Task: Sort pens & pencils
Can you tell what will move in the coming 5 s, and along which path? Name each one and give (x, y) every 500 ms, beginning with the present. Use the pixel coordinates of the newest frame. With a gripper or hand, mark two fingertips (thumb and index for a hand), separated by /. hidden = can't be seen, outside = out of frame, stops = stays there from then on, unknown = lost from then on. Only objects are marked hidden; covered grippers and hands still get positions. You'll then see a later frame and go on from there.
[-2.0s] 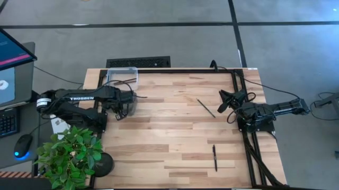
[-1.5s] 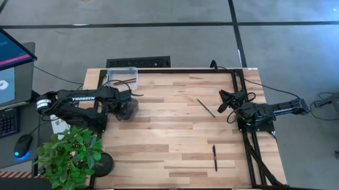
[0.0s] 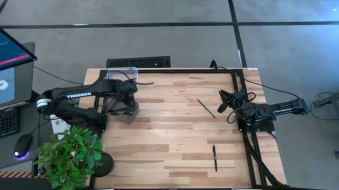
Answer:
robot's left gripper: (130, 97)/(132, 99) (154, 94)/(155, 97) (168, 101)/(169, 104) (172, 103)/(173, 106) (173, 103)/(174, 106) (172, 103)/(173, 106) stops
robot's right gripper: (219, 92)/(221, 90) (219, 91)/(221, 90) (216, 95)/(217, 93) (217, 101)/(218, 100) (214, 108)/(215, 106) (212, 110)/(215, 107) (213, 113)/(218, 107) (212, 116)/(217, 111) (211, 117)/(216, 111) (211, 120)/(215, 114) (211, 118)/(213, 116)

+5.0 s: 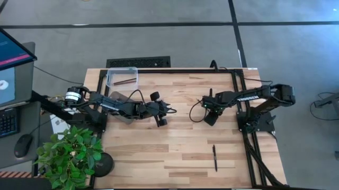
green pencil: (206, 108) (203, 110) (200, 107) (195, 106) (190, 106) (186, 104) (184, 105) (183, 105) (181, 102) (179, 103) (178, 104)
robot's left gripper: (171, 105)/(172, 107) (171, 106)/(172, 109) (171, 106)/(172, 109) (171, 110)/(171, 113) (171, 110)/(170, 113) (172, 109)/(171, 112) (174, 109)/(172, 111) (173, 103)/(171, 109) (174, 103)/(171, 108) (175, 97)/(172, 101) (175, 94)/(172, 96)
robot's right gripper: (211, 118)/(213, 116) (212, 116)/(212, 115) (209, 113)/(209, 113) (203, 111)/(203, 111) (196, 114)/(196, 113) (192, 112)/(193, 111) (190, 113)/(190, 112) (189, 113)/(190, 112) (187, 111)/(187, 110) (185, 111)/(185, 110) (184, 114)/(184, 113)

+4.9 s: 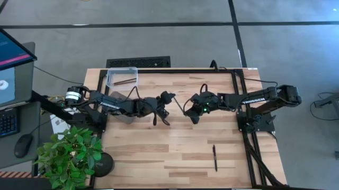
green pencil: (178, 104) (177, 103) (177, 103) (176, 103) (176, 103) (176, 104) (175, 104) (174, 102) (171, 98) (160, 87) (144, 80)
robot's left gripper: (175, 94)/(172, 97) (175, 93)/(172, 95) (175, 92)/(173, 94) (174, 95)/(173, 95) (174, 96)/(174, 96) (174, 96)/(173, 96) (173, 94)/(173, 95) (172, 93)/(172, 93) (168, 89)/(168, 89) (154, 81)/(154, 81) (130, 77)/(130, 77)

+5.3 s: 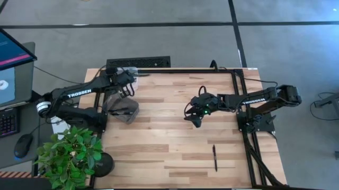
green pencil: (135, 75) hidden hidden hidden hidden hidden hidden hidden hidden hidden (124, 79)
human hand: outside outside outside outside outside outside outside (270, 87)/(265, 91) (253, 34)/(249, 40) (249, 9)/(247, 17) outside
robot's left gripper: (122, 78)/(122, 79) (115, 76)/(115, 77) (119, 79)/(119, 79) (116, 81)/(116, 81) (116, 81)/(117, 82) (115, 79)/(115, 80) (114, 77)/(114, 78) (117, 80)/(118, 82) (120, 73)/(121, 75) (137, 87)/(138, 90) (143, 108)/(143, 111)
robot's right gripper: (184, 119)/(186, 113) (184, 122)/(186, 116) (184, 122)/(185, 116) (184, 123)/(186, 117) (184, 123)/(186, 117) (184, 123)/(186, 117) (184, 123)/(186, 117) (184, 123)/(186, 117) (183, 123)/(185, 116) (192, 122)/(193, 116) (203, 140)/(206, 136)

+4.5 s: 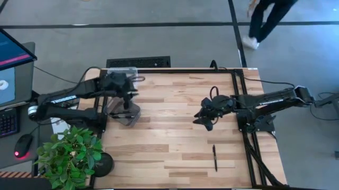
black pen: (215, 158) (215, 158) (215, 158) (215, 158) (215, 158) (215, 158) (215, 158) (215, 158) (214, 158) (210, 156) (206, 148)
robot's left gripper: (138, 89)/(139, 92) (144, 109)/(144, 112) (151, 120)/(150, 123) (155, 122)/(154, 125) stops
robot's right gripper: (193, 123)/(194, 117) (204, 142)/(207, 138) (210, 159)/(215, 158) (210, 160)/(218, 159) (214, 164)/(222, 163) (212, 165)/(220, 164) (210, 165)/(218, 163) (212, 166)/(220, 165) (213, 165)/(215, 165) (212, 163)/(214, 163) (211, 156)/(213, 155)

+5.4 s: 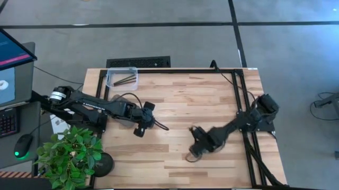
black pen: (197, 139) (182, 113) (182, 111) (182, 109) (179, 104) (176, 100) (175, 98) (173, 99) stops
robot's left gripper: (154, 121)/(153, 124) (156, 117)/(155, 120) (159, 96)/(158, 100) (164, 102)/(162, 106) (167, 97)/(165, 99) (169, 95)/(167, 96) (170, 93)/(168, 93) (172, 93)/(170, 93) (171, 90)/(169, 90) stops
robot's right gripper: (201, 144)/(202, 142) (185, 119)/(186, 117) (185, 114)/(186, 113) (185, 113)/(186, 112) (184, 108)/(185, 106) (179, 104)/(180, 103) (177, 106)/(178, 105) stops

